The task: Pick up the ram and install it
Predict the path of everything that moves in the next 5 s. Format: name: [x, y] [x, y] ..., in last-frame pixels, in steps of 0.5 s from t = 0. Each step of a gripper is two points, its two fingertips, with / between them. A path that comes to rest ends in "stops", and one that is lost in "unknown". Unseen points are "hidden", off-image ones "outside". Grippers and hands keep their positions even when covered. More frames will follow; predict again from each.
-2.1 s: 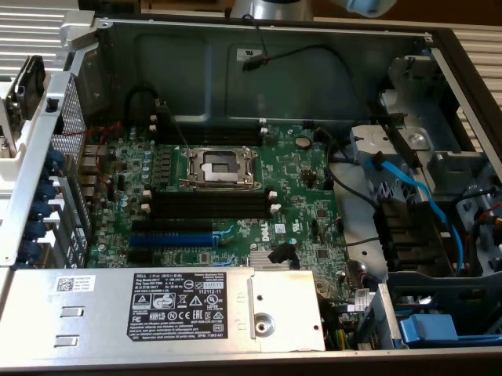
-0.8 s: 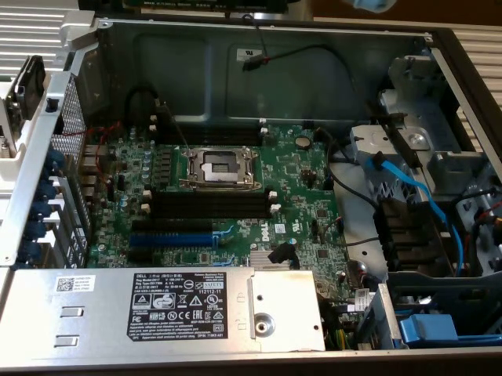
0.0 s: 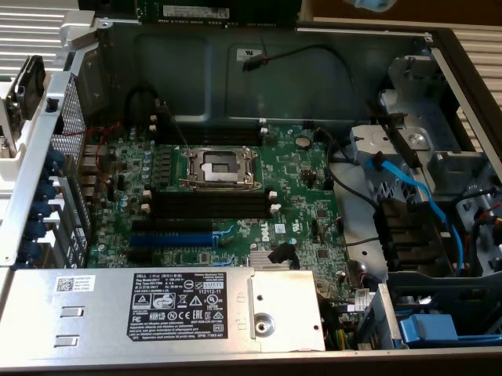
green RAM stick: [217, 9] [216, 12] [216, 15] [215, 18] [214, 20] [215, 22] [215, 27] [216, 36] [215, 46] [215, 55] [215, 64]
black robot gripper: [214, 7]/[214, 3] [213, 10]/[213, 6] [213, 13]/[213, 9] [212, 16]/[212, 12] [211, 19]/[211, 15] [211, 20]/[211, 16] [213, 25]/[213, 21] [213, 35]/[213, 31] [213, 44]/[213, 40] [213, 54]/[213, 50] [213, 63]/[213, 59]

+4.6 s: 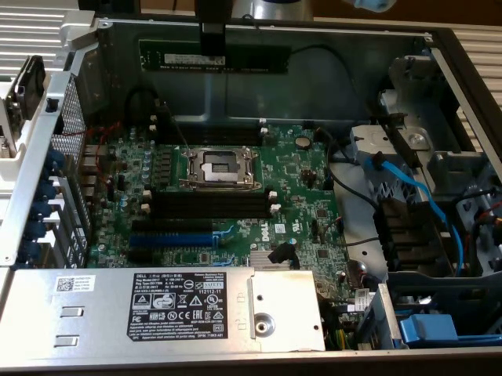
green RAM stick: [215, 56] [215, 65] [215, 74] [214, 82] [214, 90] [214, 99] [214, 108] [214, 117] [213, 127] [212, 136] [211, 143]
black robot gripper: [213, 56]/[213, 52] [213, 65]/[213, 61] [213, 73]/[213, 69] [213, 81]/[213, 78] [213, 90]/[213, 86] [212, 99]/[212, 95] [212, 108]/[212, 104] [212, 116]/[212, 112] [211, 126]/[211, 122] [210, 135]/[210, 131] [209, 143]/[209, 139]

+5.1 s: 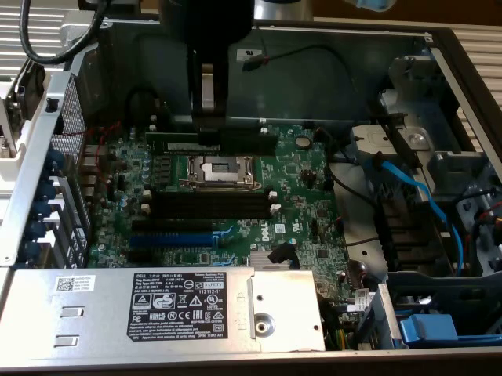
green RAM stick: [211, 144] [211, 152] [212, 160] [212, 168] [213, 175] [213, 181] [213, 186] [213, 190] stops
black robot gripper: [209, 144]/[209, 140] [209, 152]/[209, 148] [209, 160]/[209, 156] [209, 168]/[209, 164] [209, 175]/[209, 171] [209, 181]/[209, 177] [209, 187]/[209, 183] [210, 190]/[210, 186] stops

